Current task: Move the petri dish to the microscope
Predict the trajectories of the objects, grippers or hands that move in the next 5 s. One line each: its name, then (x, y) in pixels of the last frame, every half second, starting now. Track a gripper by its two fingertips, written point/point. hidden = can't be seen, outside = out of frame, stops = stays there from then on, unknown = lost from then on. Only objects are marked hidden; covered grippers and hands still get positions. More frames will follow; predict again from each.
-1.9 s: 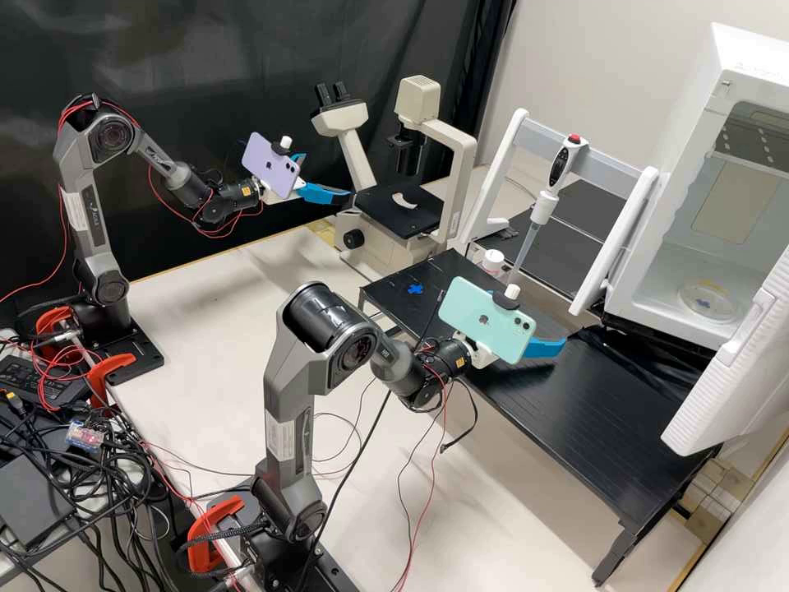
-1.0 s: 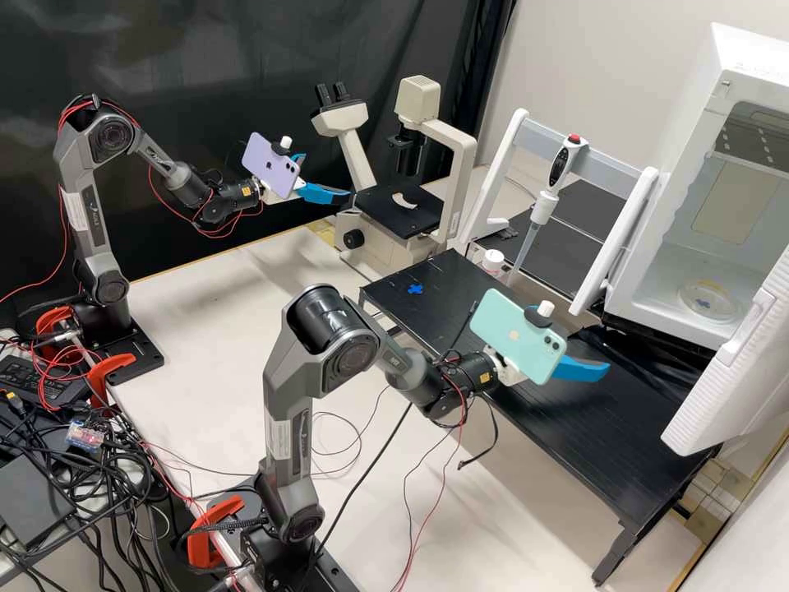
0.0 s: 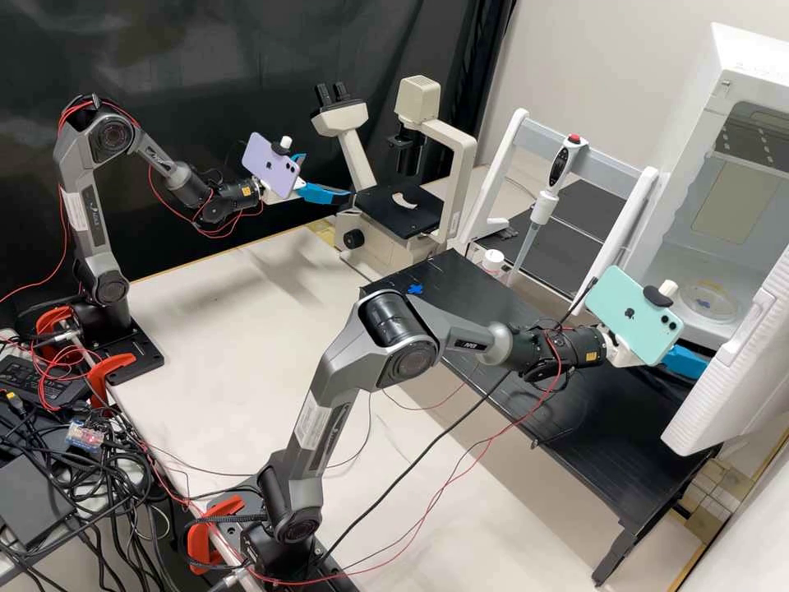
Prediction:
robot's right gripper: (730, 372)/(667, 307) (735, 346)/(670, 286) (735, 358)/(673, 293) (739, 353)/(672, 294) (742, 329)/(672, 273) (745, 330)/(675, 276) (744, 331)/(671, 281) (747, 327)/(671, 281) (752, 331)/(678, 283) (757, 332)/(682, 284) (744, 323)/(698, 294)

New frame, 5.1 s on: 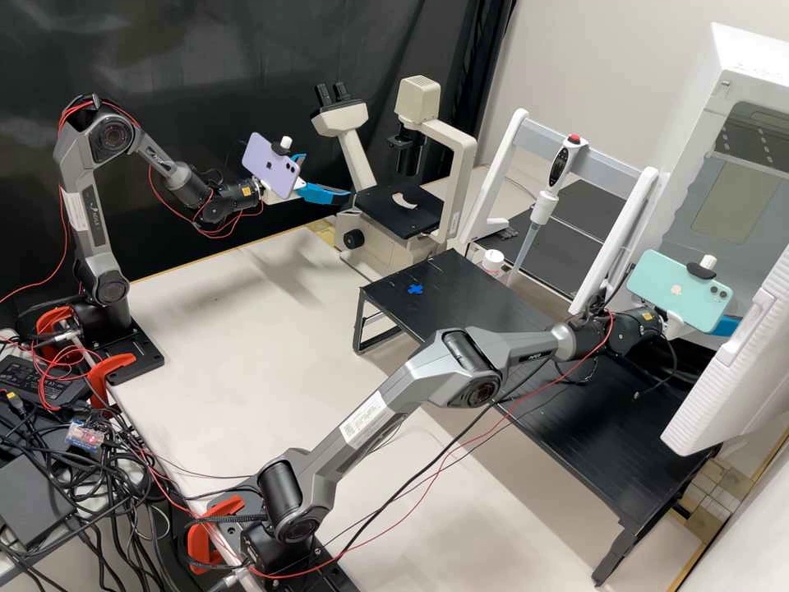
clear petri dish: (708, 301) hidden hidden hidden hidden hidden hidden (656, 353) (594, 328) hidden hidden
robot's right gripper: (743, 324)/(698, 295) (744, 327)/(702, 294) (751, 334)/(710, 299) (744, 337)/(702, 303) (734, 331)/(691, 297) (731, 318)/(686, 285) (731, 330)/(684, 296) (691, 364)/(645, 328) (615, 349)/(567, 316) (504, 273)/(453, 256) (432, 243)/(384, 233)

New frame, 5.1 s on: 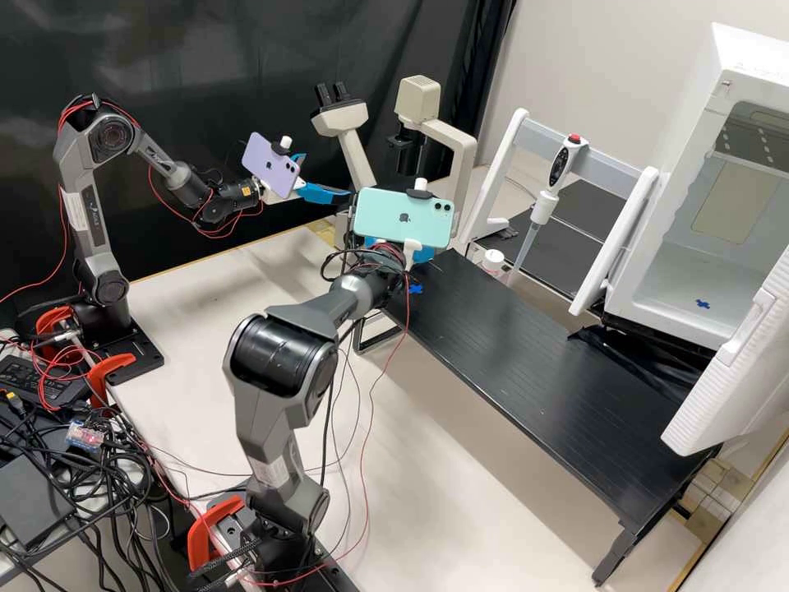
robot's right gripper: (429, 243)/(382, 232) (430, 235)/(385, 221) (424, 210)/(379, 199) (439, 216)/(399, 202) (438, 204)/(398, 191) (427, 193)/(388, 181) (444, 201)/(405, 188) (446, 204)/(407, 192) (436, 204)/(398, 194) (433, 199)/(393, 191) (439, 204)/(374, 194)

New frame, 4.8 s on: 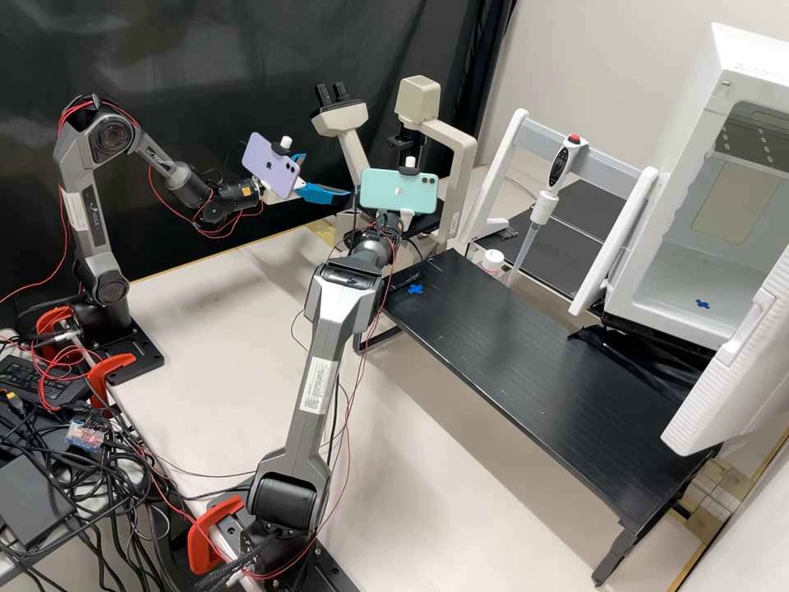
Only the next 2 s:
robot's right gripper: (440, 203)/(375, 192) (440, 204)/(375, 193) (438, 204)/(371, 194) (430, 200)/(357, 194) (439, 220)/(364, 208)

